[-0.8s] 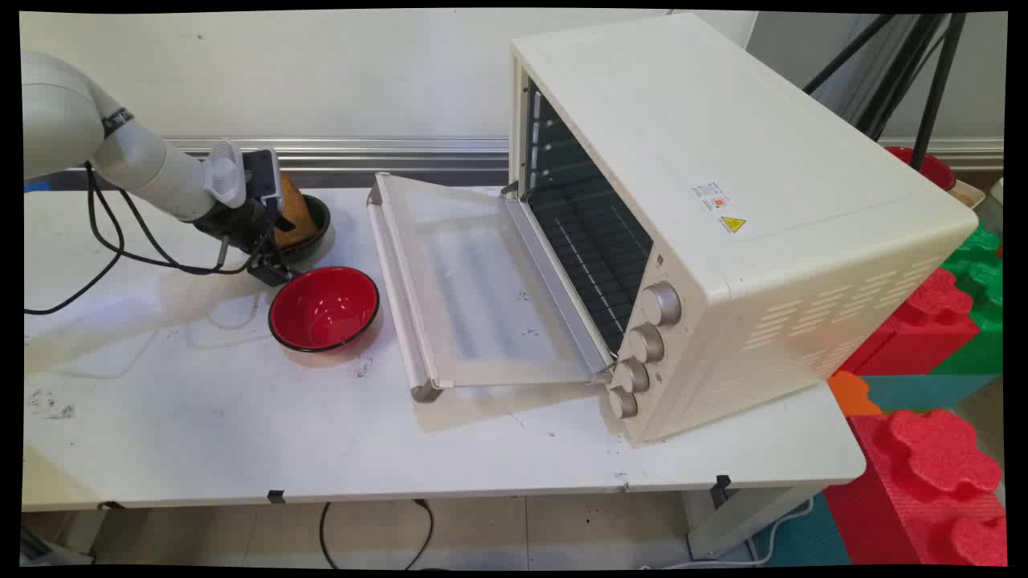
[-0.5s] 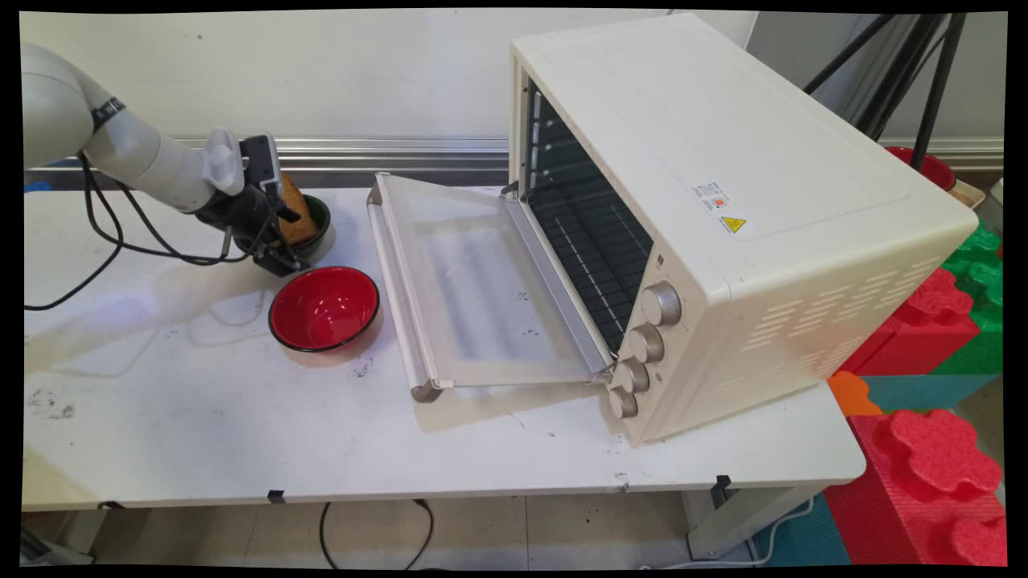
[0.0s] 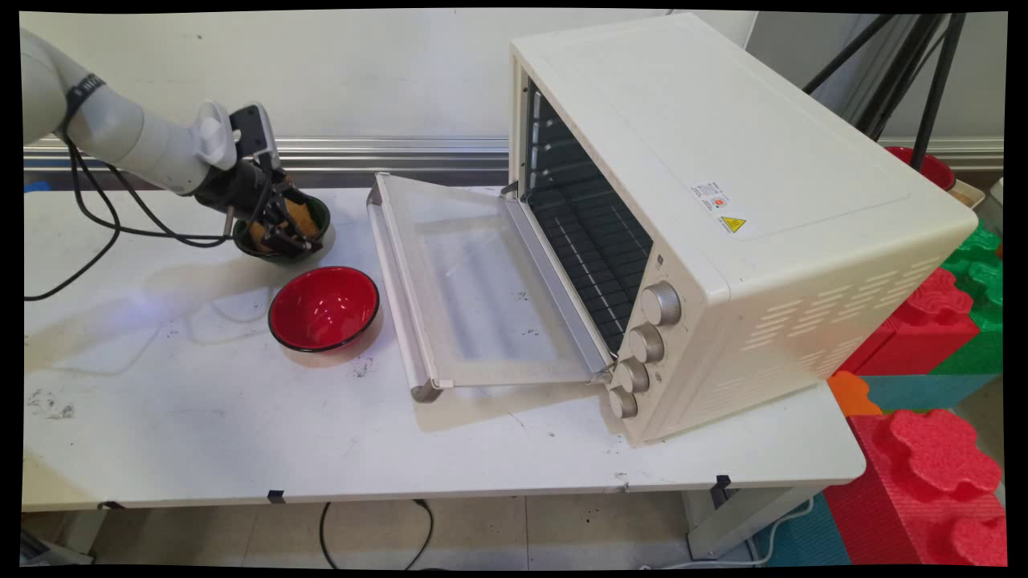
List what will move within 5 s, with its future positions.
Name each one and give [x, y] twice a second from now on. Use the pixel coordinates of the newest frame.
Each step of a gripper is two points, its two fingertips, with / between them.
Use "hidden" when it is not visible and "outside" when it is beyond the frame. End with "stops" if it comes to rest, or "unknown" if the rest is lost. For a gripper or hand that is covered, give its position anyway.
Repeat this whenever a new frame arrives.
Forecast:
glass oven door with handle: [479, 283] [479, 283] [479, 283] [479, 283] [479, 283] [479, 283] [479, 283] [481, 278] [487, 267] [500, 250] [509, 239]
black robot gripper: [313, 249]/[304, 201] [320, 235]/[310, 187] [323, 249]/[313, 203] [333, 286]/[326, 237] [349, 301]/[346, 264] [367, 310]/[367, 288] [384, 320]/[389, 313] [398, 315]/[401, 309] [415, 292]/[417, 286] [439, 254]/[440, 248] [456, 228]/[456, 222]

